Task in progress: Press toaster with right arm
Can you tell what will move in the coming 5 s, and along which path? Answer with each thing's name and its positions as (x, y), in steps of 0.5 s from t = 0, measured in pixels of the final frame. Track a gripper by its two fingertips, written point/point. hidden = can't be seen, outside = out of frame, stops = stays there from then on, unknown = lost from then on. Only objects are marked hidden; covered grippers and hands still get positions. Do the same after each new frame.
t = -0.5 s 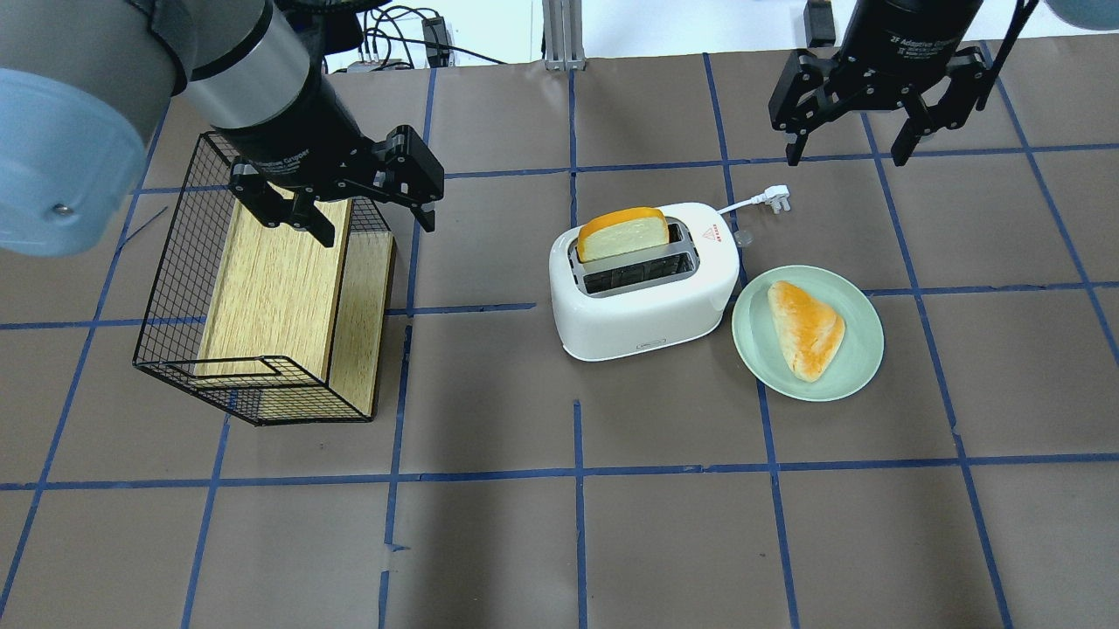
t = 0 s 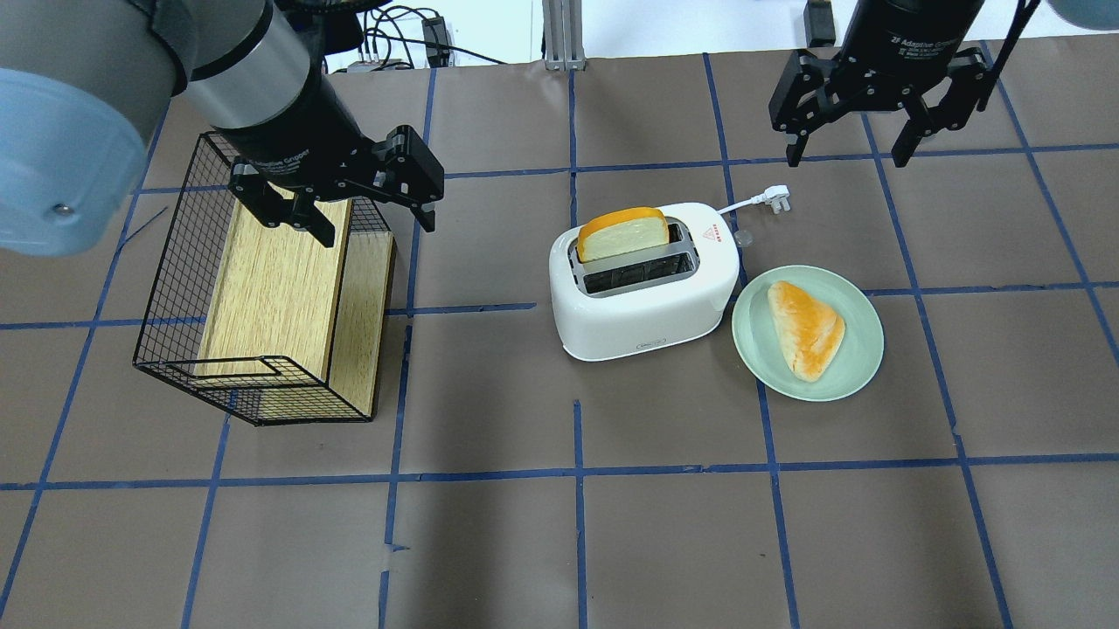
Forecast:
right gripper: (792, 164)/(899, 164) (790, 168)/(897, 168) (789, 171)/(895, 171) (789, 171)/(893, 171) (790, 172)/(891, 172) (803, 174)/(879, 173) (824, 165)/(855, 165) (825, 137)/(835, 142) (790, 169)/(796, 172) (771, 202)/(779, 204) (761, 221)/(773, 223)

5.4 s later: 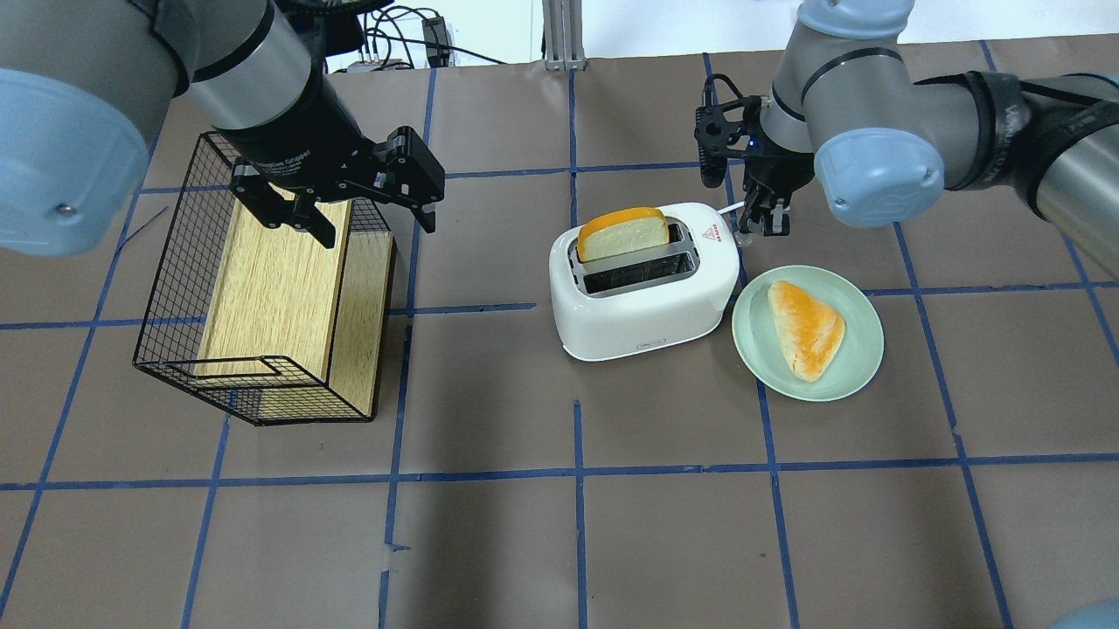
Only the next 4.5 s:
right gripper: (750, 232)/(764, 234) (746, 241)/(759, 243) (745, 249)/(757, 251) (745, 255)/(757, 257) (745, 262)/(757, 263) (754, 216)/(763, 218) (763, 169)/(770, 171) (778, 163)/(786, 167) (789, 165)/(805, 169) (795, 180)/(826, 180)

